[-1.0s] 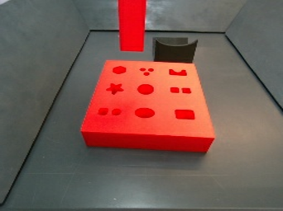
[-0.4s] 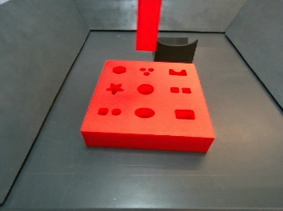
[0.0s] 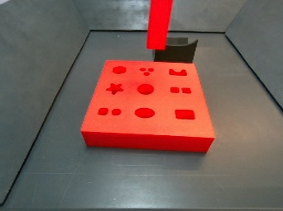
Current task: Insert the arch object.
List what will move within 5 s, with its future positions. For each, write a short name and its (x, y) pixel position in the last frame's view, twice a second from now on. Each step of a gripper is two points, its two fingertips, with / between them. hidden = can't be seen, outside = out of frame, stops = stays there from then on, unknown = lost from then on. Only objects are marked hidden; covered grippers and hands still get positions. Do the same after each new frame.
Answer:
long red arch peg: (161, 10) (172, 18) (189, 21) (194, 23) (193, 29) (191, 33) (189, 36) (187, 39) (187, 40) (187, 44) (183, 52)
gripper: outside outside outside outside (207, 3)/(187, 3) (206, 15)/(186, 15) (205, 21)/(186, 20) (200, 20)/(182, 19) (199, 20)/(181, 19) (200, 26)/(182, 24) (196, 33)/(178, 32)

